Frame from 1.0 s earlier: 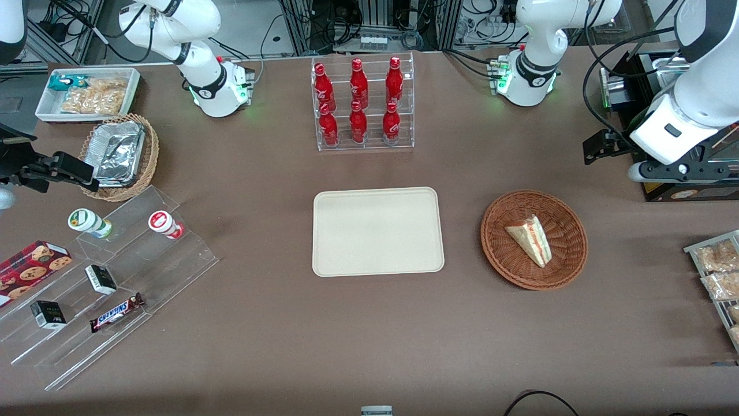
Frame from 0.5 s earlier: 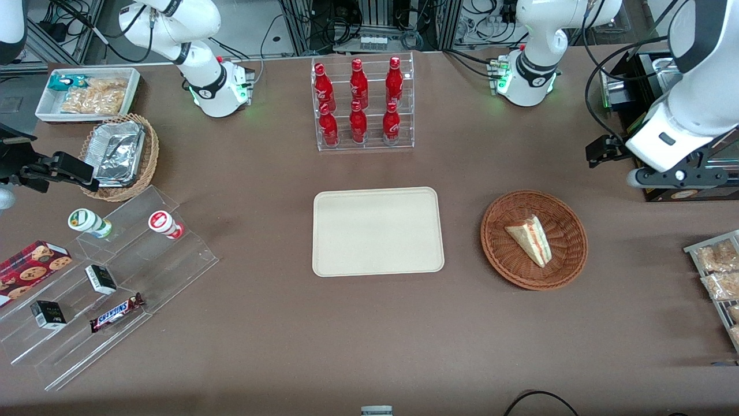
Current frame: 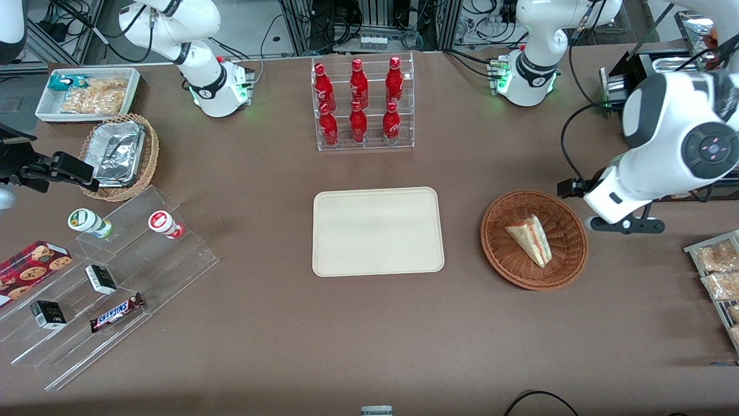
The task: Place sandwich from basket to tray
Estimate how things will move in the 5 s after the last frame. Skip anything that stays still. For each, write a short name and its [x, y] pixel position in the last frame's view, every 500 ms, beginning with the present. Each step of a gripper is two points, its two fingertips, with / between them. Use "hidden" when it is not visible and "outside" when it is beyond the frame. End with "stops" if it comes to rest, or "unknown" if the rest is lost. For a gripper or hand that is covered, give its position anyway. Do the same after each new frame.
wrapped triangular sandwich: [530, 240] [530, 240] [530, 240] [530, 240] [530, 244] [521, 253] [464, 255] [399, 239] [375, 230] stops
gripper: [564, 195]/[605, 196] [540, 215]/[575, 216] [520, 231]/[544, 212] [518, 240]/[538, 219] [519, 239]/[530, 228] [521, 236]/[527, 233] [455, 236]/[460, 235] [393, 222]/[398, 221] [371, 215]/[375, 215] [362, 222]/[384, 219] [399, 228]/[432, 217]

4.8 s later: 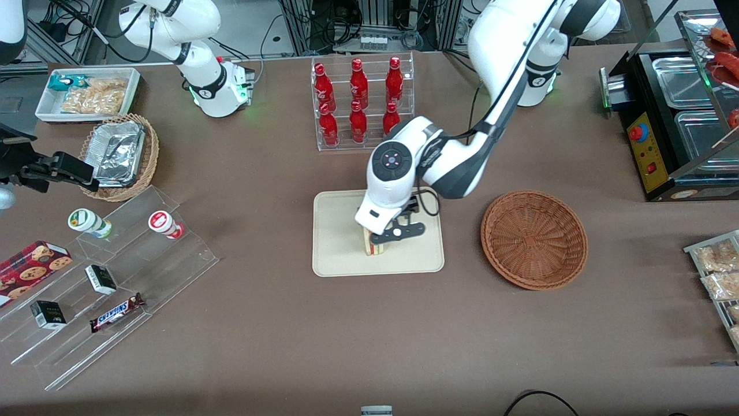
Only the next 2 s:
gripper: [372, 223]/[404, 216] [421, 232]/[455, 218] [483, 221]/[521, 212] [552, 177]/[595, 175] [604, 158]/[650, 160]

